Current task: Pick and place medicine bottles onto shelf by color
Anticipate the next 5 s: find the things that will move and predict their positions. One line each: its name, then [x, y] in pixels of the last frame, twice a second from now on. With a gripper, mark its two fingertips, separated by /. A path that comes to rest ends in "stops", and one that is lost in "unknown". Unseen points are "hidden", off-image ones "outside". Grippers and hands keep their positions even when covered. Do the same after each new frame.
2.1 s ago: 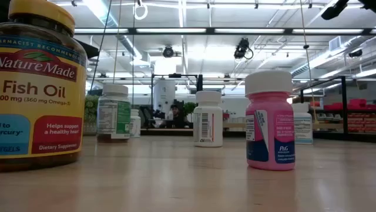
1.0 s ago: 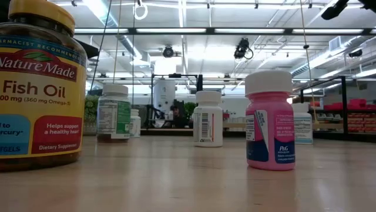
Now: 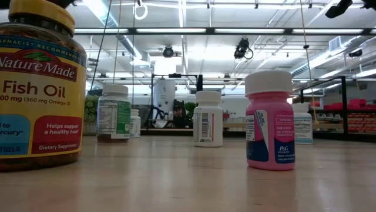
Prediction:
robot's right gripper: outside outside [234, 1]/[234, 1] outside outside [288, 74]/[292, 80] [281, 84]/[286, 86] [294, 109]/[298, 109] [303, 120]/[305, 120] [279, 99]/[283, 100] [277, 92]/[285, 92]

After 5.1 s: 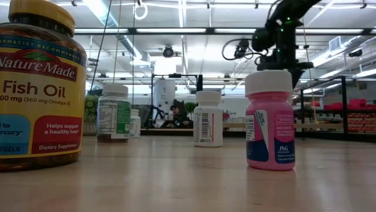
robot's right gripper: [282, 94]/[291, 93] [285, 100]/[295, 99] [286, 109]/[297, 108] [284, 109]/[297, 107] [286, 97]/[301, 95] [257, 71]/[267, 75] [205, 30]/[210, 45] [198, 59]/[199, 70] [204, 80]/[208, 89] [208, 92]/[213, 100] [205, 93]/[210, 100]

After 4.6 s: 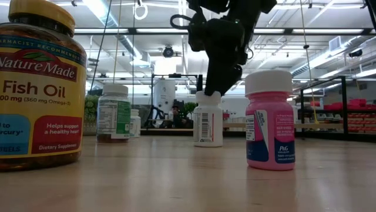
white bottle with barcode: [208, 119] [207, 119] [207, 119] [239, 117] [268, 110] [296, 103] [308, 105] [309, 108] stops
robot's right gripper: [209, 94]/[214, 102] [205, 93]/[210, 100] [205, 96]/[210, 103] [233, 94]/[238, 98] [262, 83]/[273, 84] [293, 88]/[306, 87] [300, 92]/[314, 91] [299, 97]/[314, 97] [300, 96]/[319, 95] [286, 77]/[304, 79] [263, 27]/[270, 46]

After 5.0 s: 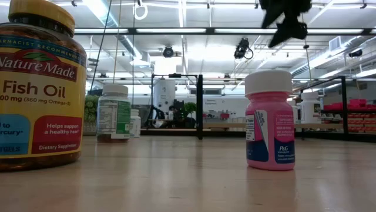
robot's right gripper: [263, 27]/[270, 46] outside/[366, 20] outside outside outside outside outside outside [368, 96]/[360, 99] [269, 84]/[280, 86] [262, 97]/[272, 97]

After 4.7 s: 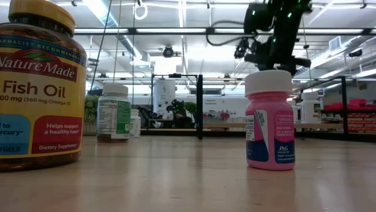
robot's right gripper: [266, 92]/[277, 93] [256, 100]/[265, 99] [263, 110]/[272, 109] [262, 111]/[272, 110] [261, 111]/[275, 110] [267, 101]/[281, 101] [235, 59]/[244, 70] outside/[240, 10] outside/[246, 29] [268, 45]/[252, 80] [276, 64]/[252, 87]

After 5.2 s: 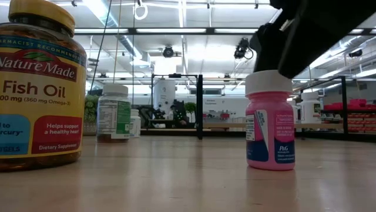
pink bottle with white cap: [270, 121] [270, 121] [273, 119] [278, 103] [282, 95] [284, 98] [282, 103] [280, 110] stops
robot's right gripper: [286, 74]/[256, 96] [277, 81]/[259, 95] [256, 82]/[254, 93] [275, 81]/[288, 79] [272, 81]/[285, 79] [273, 90]/[285, 90] [273, 94]/[285, 94] [274, 102]/[286, 103] [274, 101]/[287, 102] [273, 100]/[288, 101] [261, 81]/[276, 83]

